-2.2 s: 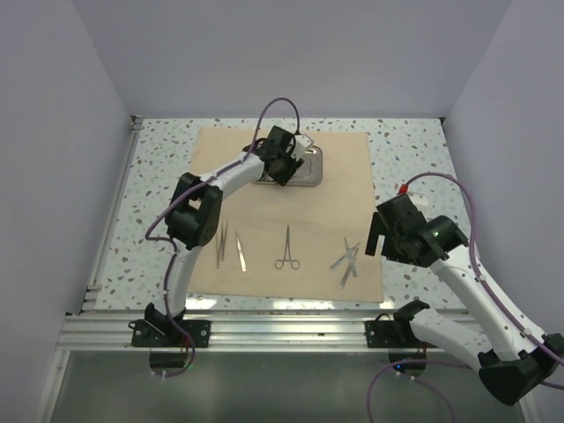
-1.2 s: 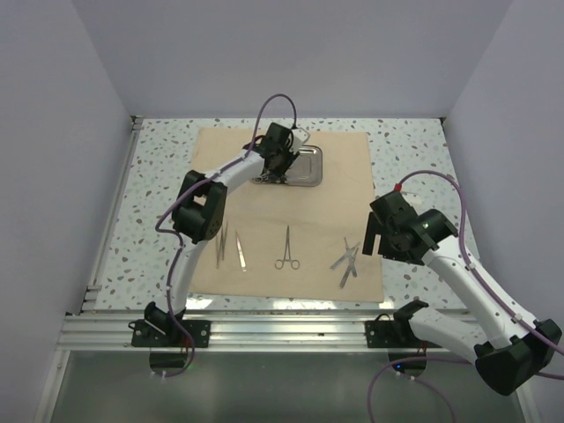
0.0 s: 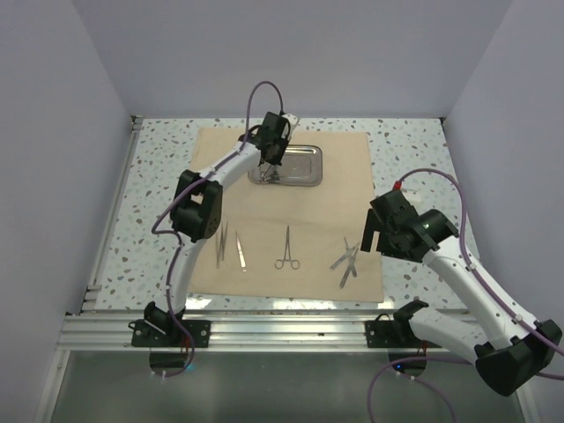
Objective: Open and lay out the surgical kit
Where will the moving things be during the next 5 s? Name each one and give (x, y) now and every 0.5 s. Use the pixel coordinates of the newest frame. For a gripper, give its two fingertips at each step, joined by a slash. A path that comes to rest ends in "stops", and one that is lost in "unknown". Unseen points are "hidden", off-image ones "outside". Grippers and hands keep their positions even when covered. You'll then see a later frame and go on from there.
steel surgical scissors: (270, 170) (264, 166) (264, 215) (266, 213) hidden hidden hidden hidden (278, 220) (277, 226) (276, 229)
robot's left gripper: (275, 159)/(275, 159) (268, 151)/(268, 151) (279, 210)/(279, 210) (267, 199)/(277, 201) (255, 221)/(264, 224) (259, 227)/(261, 228) (260, 223)/(260, 223) (259, 214)/(259, 214) (263, 239)/(263, 239) (261, 244)/(261, 244) (258, 245)/(258, 245)
robot's right gripper: (369, 247)/(404, 254) (371, 245)/(406, 253) (371, 249)/(405, 257) (370, 250)/(404, 258) (370, 250)/(404, 258) (369, 250)/(403, 258) (371, 249)/(405, 257) (357, 226)/(390, 233) (287, 187)/(310, 194) (275, 194)/(293, 201) (281, 220)/(282, 221)

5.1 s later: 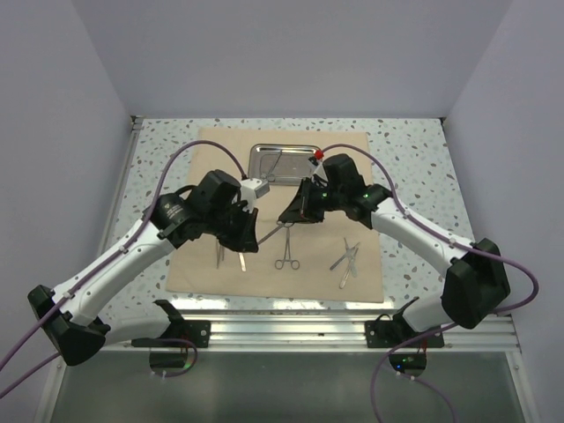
steel surgical scissors: (276, 230) (283, 229) (297, 220) hidden hidden (317, 241) (318, 247) (320, 253) (322, 259) (318, 261) (312, 262)
robot's left gripper: (257, 248)/(257, 248) (260, 243)/(260, 243) (273, 228)/(273, 228) (266, 173)/(266, 173) (286, 218)/(286, 218) (289, 251)/(289, 251) (291, 253)/(291, 253) (293, 247)/(293, 247) (295, 244)/(295, 244) (294, 241)/(294, 241) (295, 235)/(295, 235)
robot's right gripper: (281, 220)/(282, 220) (294, 219)/(294, 219) (308, 216)/(309, 216) (308, 256)/(308, 256) (309, 234)/(335, 223) (315, 222)/(340, 206) (309, 240)/(326, 222) (311, 259)/(320, 243) (317, 249)/(317, 249) (312, 257)/(315, 253) (304, 265)/(308, 259)

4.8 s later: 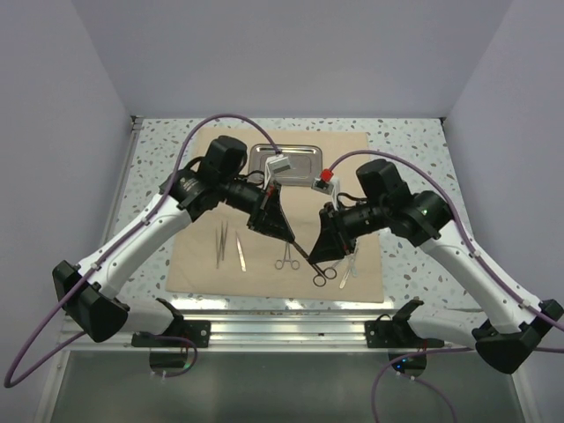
steel surgical scissors: (315, 263) (310, 259) (305, 255) (295, 252) stops
small steel scissors: (271, 167) (271, 167) (271, 167) (271, 167) (271, 167) (271, 167) (271, 167) (271, 167) (271, 167) (268, 167) (263, 159)
robot's left gripper: (294, 238)/(294, 238) (296, 233)/(296, 233) (276, 195)/(294, 206) (217, 174)/(246, 178) (211, 173)/(241, 177) (241, 150)/(266, 155) (264, 156)/(284, 161) (272, 153)/(286, 157) (280, 156)/(280, 156) (275, 157)/(275, 157) (266, 127)/(266, 127)
robot's right gripper: (309, 260)/(310, 257) (303, 265)/(305, 261) (307, 261)/(307, 261) (291, 254)/(291, 254) (285, 248)/(300, 249) (308, 234)/(327, 235) (330, 246)/(351, 246) (333, 248)/(353, 248) (332, 240)/(352, 240) (331, 233)/(351, 233) (328, 234)/(347, 234)

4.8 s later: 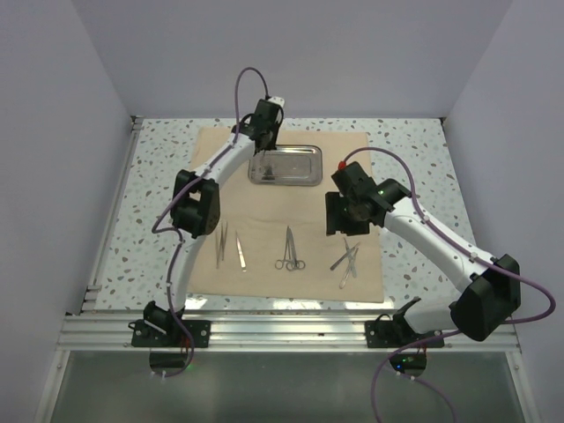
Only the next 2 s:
small steel scissors: (263, 159) hidden hidden (293, 253) (293, 254)
robot's left gripper: (268, 144)/(268, 144) (267, 143)/(267, 143) (288, 216)/(288, 216) (284, 229)/(300, 228) (247, 199)/(265, 199)
robot's right gripper: (329, 233)/(347, 233) (332, 235)/(350, 235) (337, 234)/(356, 234) (342, 239)/(369, 240) (360, 209)/(393, 214)

